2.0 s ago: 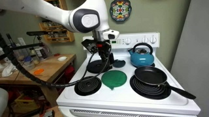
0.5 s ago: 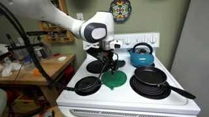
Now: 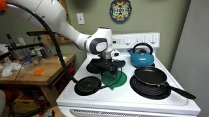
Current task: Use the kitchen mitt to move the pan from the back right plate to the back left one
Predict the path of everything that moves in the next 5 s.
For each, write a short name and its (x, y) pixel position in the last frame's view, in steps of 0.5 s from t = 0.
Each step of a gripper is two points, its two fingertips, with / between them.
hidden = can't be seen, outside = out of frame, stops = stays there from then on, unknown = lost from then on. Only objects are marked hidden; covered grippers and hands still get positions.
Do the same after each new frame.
green kitchen mitt: (114, 79) (114, 79) (116, 79) (118, 75) (129, 70) (139, 71) (139, 73) (140, 75) (142, 77) (144, 78) (144, 78)
gripper: (113, 79)/(102, 76) (115, 80)/(105, 78) (114, 79)/(110, 78) (114, 73)/(113, 73) (123, 68)/(122, 68) (134, 69)/(133, 69) (136, 71)/(135, 71) (137, 73)/(136, 73) (139, 74)/(137, 75) (144, 75)/(134, 77) (145, 78)/(132, 80)

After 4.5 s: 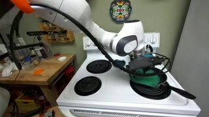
green kitchen mitt: (144, 78) (144, 78) (143, 77) (142, 77) (139, 75) (137, 74) (136, 74) (134, 72) (134, 73) (133, 74) (128, 74)
black frying pan: (155, 78) (155, 78) (155, 78) (154, 78) (151, 79) (148, 79) (147, 78) (145, 77) (144, 76) (143, 76) (136, 76)
gripper: (144, 75)/(135, 77) (145, 77)/(132, 80) (143, 80)/(136, 81) (138, 79)/(136, 79) (134, 77)/(132, 77) (131, 76)/(129, 76) (132, 75)/(129, 75) (129, 73)/(127, 73) (130, 75)/(126, 75) (131, 76)/(127, 76) (122, 75)/(122, 75)

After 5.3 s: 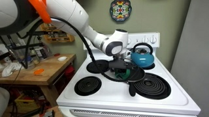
green kitchen mitt: (122, 74) (117, 74) (110, 73) (104, 71) (101, 71) (98, 71) (90, 71) (87, 74) (84, 77) (82, 78) (81, 80)
black frying pan: (130, 76) (124, 77) (118, 77) (111, 76) (108, 76) (105, 76) (98, 72) (95, 74) (94, 75) (93, 76) (92, 77)
gripper: (117, 76)/(117, 76) (111, 77)/(111, 77) (106, 78)/(106, 78) (99, 75)/(99, 75) (94, 75)/(94, 75) (93, 75)/(93, 75) (85, 76)/(85, 76) (81, 79)/(81, 79) (79, 81)/(79, 81) (77, 83)/(77, 83) (75, 85)/(75, 85)

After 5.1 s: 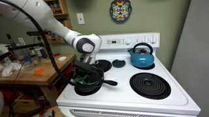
green kitchen mitt: (81, 80) (81, 80) (81, 81) (80, 81) (83, 76) (93, 68) (102, 66) (112, 68) (119, 72) (118, 77) (119, 81)
gripper: (76, 85)/(76, 85) (77, 83)/(77, 83) (75, 86)/(75, 86) (74, 85)/(74, 85) (77, 80)/(77, 80) (90, 73)/(90, 73) (93, 72)/(93, 72) (112, 74)/(112, 74) (114, 75)/(114, 75) (117, 74)/(111, 73) (121, 69)/(109, 67)

